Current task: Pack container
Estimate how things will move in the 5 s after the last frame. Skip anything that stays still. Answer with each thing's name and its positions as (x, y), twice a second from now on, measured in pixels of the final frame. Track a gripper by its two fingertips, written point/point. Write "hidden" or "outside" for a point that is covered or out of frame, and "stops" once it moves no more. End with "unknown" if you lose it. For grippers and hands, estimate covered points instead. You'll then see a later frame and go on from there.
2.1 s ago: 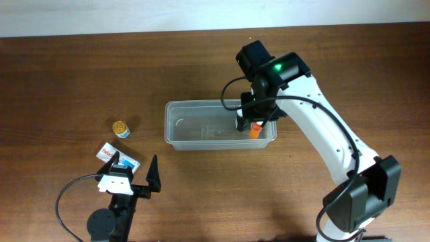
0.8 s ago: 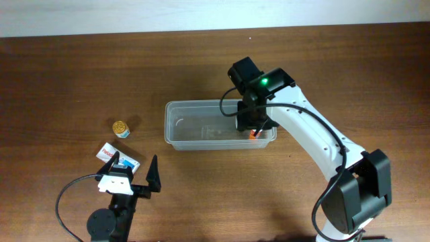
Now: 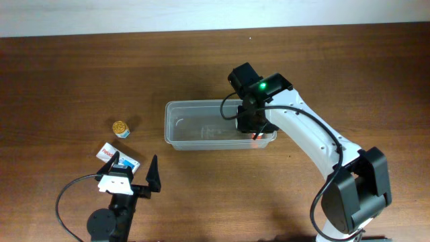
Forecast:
robot's left gripper: (119, 153)/(154, 156) (119, 153)/(154, 156) (119, 153)/(154, 156) (119, 153)/(154, 156) (116, 155)/(151, 156) (112, 132)/(147, 125) (117, 149)/(146, 129) (110, 179)/(131, 151) (95, 184)/(113, 156) (100, 179)/(120, 153) (106, 179)/(124, 155)
robot's right gripper: (250, 128)/(262, 128) (245, 123)/(270, 123) (281, 80)/(319, 88) (374, 73)/(411, 96) (388, 76)/(425, 101) stops

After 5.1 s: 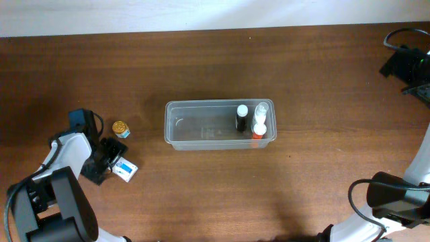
white Panadol box: (117, 165) (118, 165) (145, 148) (172, 130) (199, 113) hidden hidden hidden (223, 132) stops
robot's left gripper: (106, 177)/(122, 157) (114, 168)/(121, 159) (129, 157)/(137, 149) (140, 113)/(151, 112) (194, 105)/(204, 116) (208, 110)/(212, 123) (210, 112)/(211, 125) (211, 115)/(211, 129) (212, 116)/(212, 131) (213, 108)/(214, 132) (184, 80)/(207, 112)

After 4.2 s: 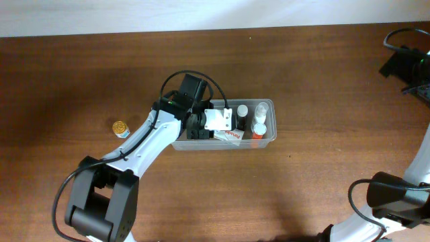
robot's left gripper: (213, 115)/(213, 131) (211, 94)/(217, 125) (135, 95)/(171, 113) (108, 120)/(140, 117) (108, 135)/(138, 131) (97, 120)/(128, 114) (101, 118)/(131, 116) (110, 134)/(139, 133) (110, 136)/(139, 128) (112, 135)/(140, 124) (107, 137)/(134, 125)

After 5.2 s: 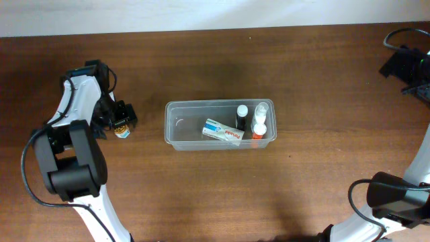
small jar with gold lid: (121, 129) (121, 129) (122, 128) (125, 125) (132, 118) (156, 116) (184, 116) (191, 118) (191, 122) (190, 125) (191, 126)
robot's left gripper: (109, 137)/(134, 127) (116, 138)/(134, 131) (119, 134)/(129, 130) (117, 132)/(128, 128) (125, 120)/(136, 116) (148, 115)/(160, 115) (183, 114)/(194, 118) (187, 118)/(199, 120) (185, 127)/(197, 129) stops

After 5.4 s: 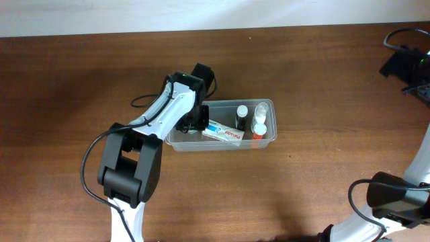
robot's left gripper: (187, 129)/(198, 129) (185, 129)/(199, 129) (184, 130)/(199, 130) (177, 107)/(200, 107) (137, 126)/(180, 135) (90, 162)/(140, 171) (96, 162)/(140, 162) (111, 149)/(148, 151) (107, 149)/(145, 151) (111, 149)/(149, 151) (114, 153)/(151, 156)

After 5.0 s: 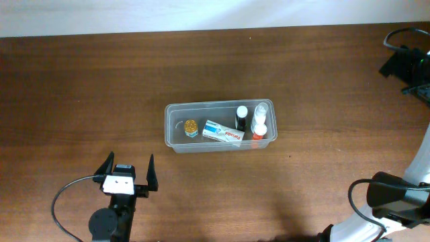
robot's right gripper: (388, 76)/(425, 101) (388, 76)/(425, 101) (388, 76)/(424, 101) (356, 72)/(401, 91) (367, 74)/(412, 94) (335, 97)/(376, 99) (318, 131)/(354, 131) (311, 138)/(345, 139) (307, 141)/(341, 142) (304, 146)/(337, 146) (303, 147)/(338, 145)

